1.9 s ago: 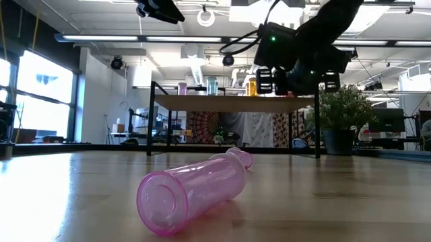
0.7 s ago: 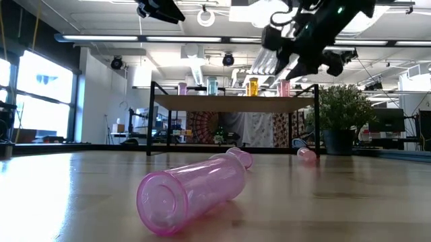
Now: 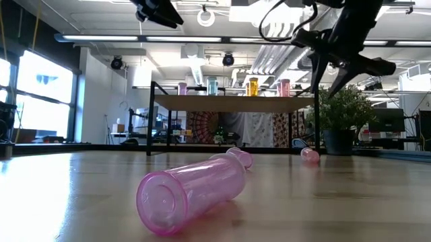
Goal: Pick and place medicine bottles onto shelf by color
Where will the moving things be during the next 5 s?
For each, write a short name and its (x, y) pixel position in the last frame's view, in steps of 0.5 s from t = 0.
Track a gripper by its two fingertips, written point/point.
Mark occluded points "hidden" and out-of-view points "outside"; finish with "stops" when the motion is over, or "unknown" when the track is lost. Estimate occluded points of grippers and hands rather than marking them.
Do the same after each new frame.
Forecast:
salmon-red medicine bottle: (310, 155) (310, 155) (311, 156) (312, 156) (307, 116) (302, 65) (298, 63) (295, 72) (293, 81) (290, 84) (289, 87)
robot's right gripper: (312, 94)/(326, 99) (303, 121)/(321, 126) (298, 149)/(317, 152) (302, 159)/(315, 160) (300, 146)/(309, 148) (288, 60)/(293, 64) (299, 44)/(306, 45) (289, 62)/(296, 63) (287, 79)/(293, 79) (287, 85)/(294, 85) (286, 87)/(292, 87)

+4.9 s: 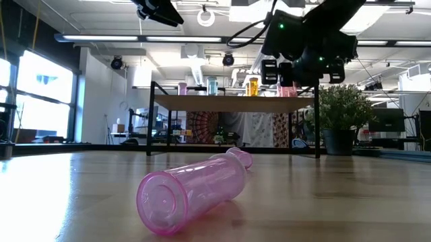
robot's left gripper: (177, 26)/(183, 24) (177, 26)/(183, 24) (177, 26)/(183, 24) (177, 26)/(183, 24) (177, 26)/(183, 24) (177, 26)/(183, 24) (177, 26)/(183, 24) (177, 26)/(183, 24) (178, 26)/(184, 21) (175, 33)/(182, 24) (165, 40)/(170, 28)
robot's right gripper: (286, 87)/(292, 87) (282, 96)/(292, 96) (282, 96)/(293, 96) (283, 93)/(294, 94) (283, 95)/(295, 96) (282, 98)/(296, 99) (281, 90)/(297, 92) (280, 71)/(296, 74) (279, 26)/(291, 33) outside/(310, 16) (334, 22)/(347, 39)

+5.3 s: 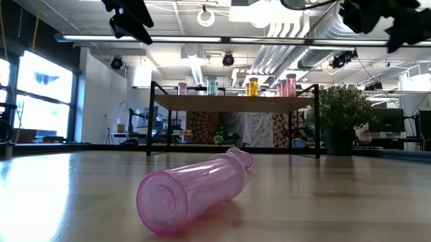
teal medicine bottle: hidden hidden hidden hidden hidden hidden hidden (260, 63) (244, 14) (256, 22) (243, 39)
robot's left gripper: (151, 44)/(152, 30) (143, 41)/(139, 23) (146, 40)/(144, 21) (146, 40)/(144, 21) (146, 40)/(144, 21) (146, 40)/(144, 22) (149, 43)/(149, 27) (163, 26)/(163, 12) (163, 11)/outside stops
robot's right gripper: (367, 32)/(389, 50) outside outside outside outside outside (396, 107)/(411, 118) (252, 55)/(260, 63) (232, 4)/(238, 9) outside/(260, 1) (235, 26)/(239, 31)

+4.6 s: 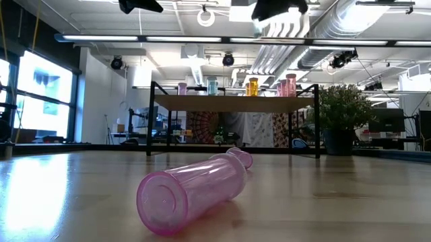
teal medicine bottle: (259, 26) (239, 42) (225, 57) (219, 69) (213, 81) stops
robot's right gripper: (253, 15)/(258, 17) (235, 28)/(239, 32) (217, 51)/(221, 53) (207, 65)/(211, 66) (209, 73)/(213, 75) (208, 75)/(212, 77) (209, 76)/(213, 78) (209, 76)/(213, 78) (210, 78)/(215, 80) (210, 78)/(217, 81) (212, 78)/(219, 81)

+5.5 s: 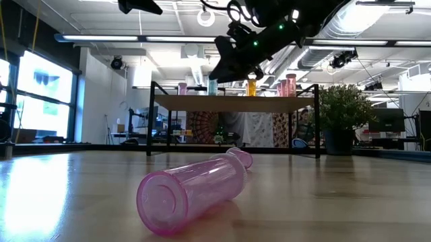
robot's left gripper: (162, 13)/outside (162, 13)/(164, 0) (162, 13)/outside (162, 13)/outside (162, 11)/outside (159, 5)/outside (139, 29)/(138, 8) (113, 43)/(113, 20) (110, 41)/(109, 17) stops
robot's right gripper: (210, 77)/(217, 81) (211, 78)/(218, 81) (212, 80)/(220, 83) (224, 66)/(231, 70) (248, 14)/(253, 26) outside/(294, 2) (261, 8)/(272, 29) (215, 2)/(222, 23) (225, 22)/(235, 38) (219, 82)/(237, 96) (229, 130)/(251, 139)

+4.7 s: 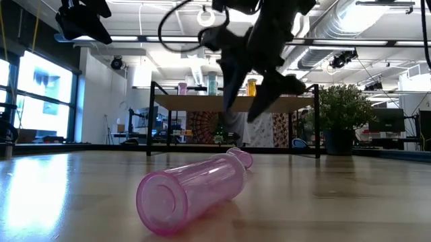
purple-pink medicine bottle: (239, 158) (239, 158) (241, 158) (244, 158) (238, 148) (197, 96) (168, 29) hidden hidden hidden hidden
robot's left gripper: (110, 41)/(108, 18) (110, 41)/(108, 18) (110, 41)/(107, 17) (109, 41)/(107, 18) (110, 41)/(107, 18) (114, 32)/(114, 10) (121, 20)/outside (137, 3)/outside outside outside outside
robot's right gripper: (226, 107)/(247, 119) (227, 140)/(250, 147) (222, 149)/(245, 155) (228, 157)/(249, 162) (234, 158)/(244, 161) (187, 103)/(196, 109) (159, 24)/(166, 31) outside outside outside outside

